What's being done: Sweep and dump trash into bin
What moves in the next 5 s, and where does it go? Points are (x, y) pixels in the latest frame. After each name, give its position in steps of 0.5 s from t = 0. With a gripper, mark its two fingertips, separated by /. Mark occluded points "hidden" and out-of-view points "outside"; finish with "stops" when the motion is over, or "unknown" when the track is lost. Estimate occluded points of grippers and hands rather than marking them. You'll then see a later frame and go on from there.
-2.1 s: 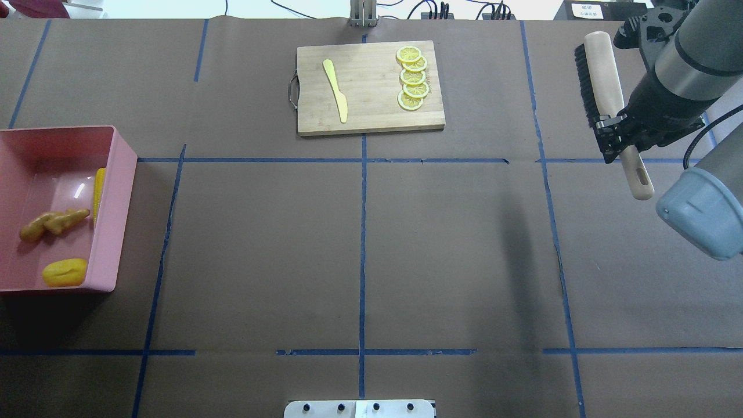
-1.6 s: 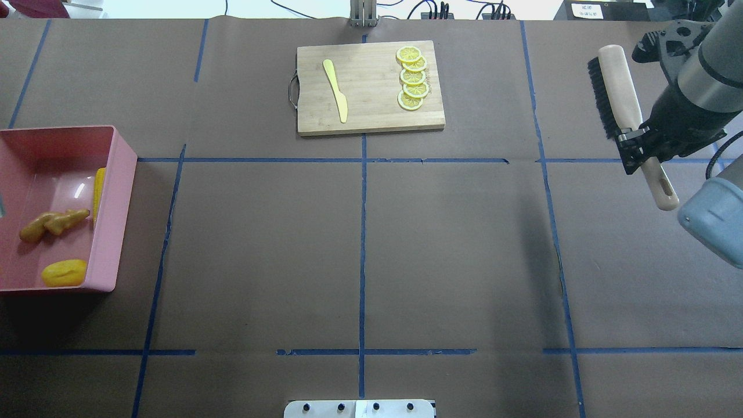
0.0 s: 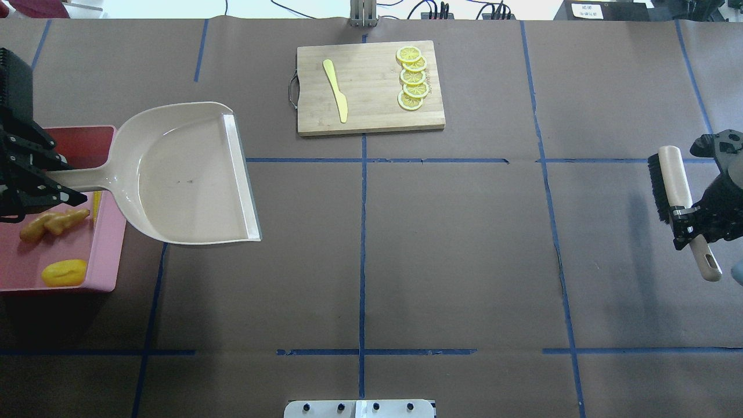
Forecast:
beige dustpan: (171, 175) (193, 182) (200, 185) (204, 187) (215, 192) (242, 205) (266, 225) (283, 230) stops
beige hand brush with black bristles: (678, 202) (677, 219) (668, 228) (657, 236) (651, 239) stops
robot's left gripper: (81, 181)/(82, 201) (109, 186)/(110, 206) (121, 188)/(122, 208) (122, 189)/(123, 208) (134, 191)/(135, 210) (166, 198)/(166, 216) (202, 218)/(201, 235) (223, 220)/(221, 235) (232, 210)/(230, 230) (237, 199)/(232, 242) (223, 179)/(219, 225)
robot's right gripper: (675, 249)/(690, 249) (676, 265)/(690, 266) (676, 276)/(691, 277) (665, 272)/(705, 276) (662, 265)/(713, 269) (678, 232)/(731, 239) (705, 191)/outside (719, 174)/outside (721, 172)/outside (721, 173)/outside (732, 166)/outside

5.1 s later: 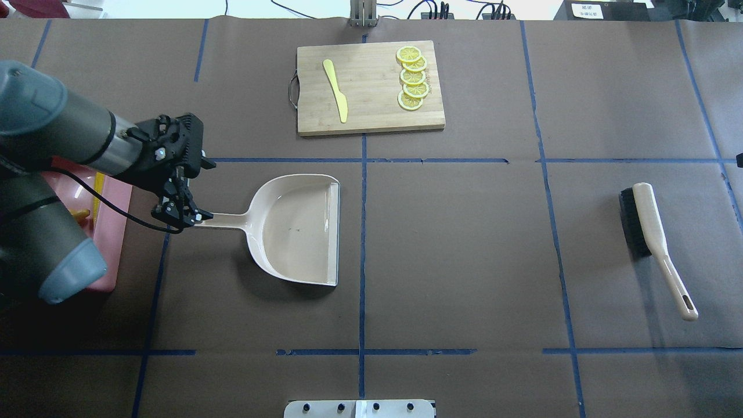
robot's left gripper: (210, 168)/(207, 215) (69, 106)/(87, 151) outside outside outside outside outside outside stops
robot's right gripper: (738, 165)/outside outside outside outside outside outside outside outside outside outside outside

